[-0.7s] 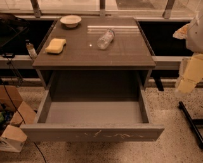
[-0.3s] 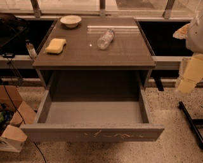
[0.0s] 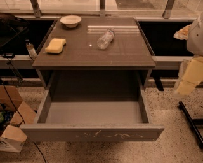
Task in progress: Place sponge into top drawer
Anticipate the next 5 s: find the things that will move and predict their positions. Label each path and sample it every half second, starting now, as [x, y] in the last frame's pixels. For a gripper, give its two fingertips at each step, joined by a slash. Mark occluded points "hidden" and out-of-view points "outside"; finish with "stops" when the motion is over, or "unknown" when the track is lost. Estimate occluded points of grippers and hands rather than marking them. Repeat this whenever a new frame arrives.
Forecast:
robot gripper: [177, 97]/[174, 37] [148, 85]/[150, 29] [130, 78]/[133, 26] [117, 75]/[121, 27] [104, 72]/[109, 27] [91, 65]/[96, 28] [82, 60]/[88, 28] [74, 57]/[82, 27] [72, 58]/[79, 28] [68, 59]/[75, 30] [59, 60]/[65, 32]

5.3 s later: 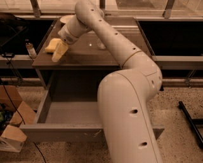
yellow sponge: [56, 46] [56, 46] [56, 46] [59, 44] [65, 42] [72, 61] [79, 81] [83, 93] [87, 105] [87, 106] [88, 112]
robot gripper: [54, 60]/[58, 33] [53, 59]/[59, 36] [53, 56]/[57, 39] [57, 52]/[60, 37] [63, 52]/[64, 35] [71, 71]/[71, 53] [80, 91]/[78, 72] [83, 103]/[82, 84] [85, 115]/[86, 97] [83, 116]/[86, 95] [82, 122]/[87, 93]

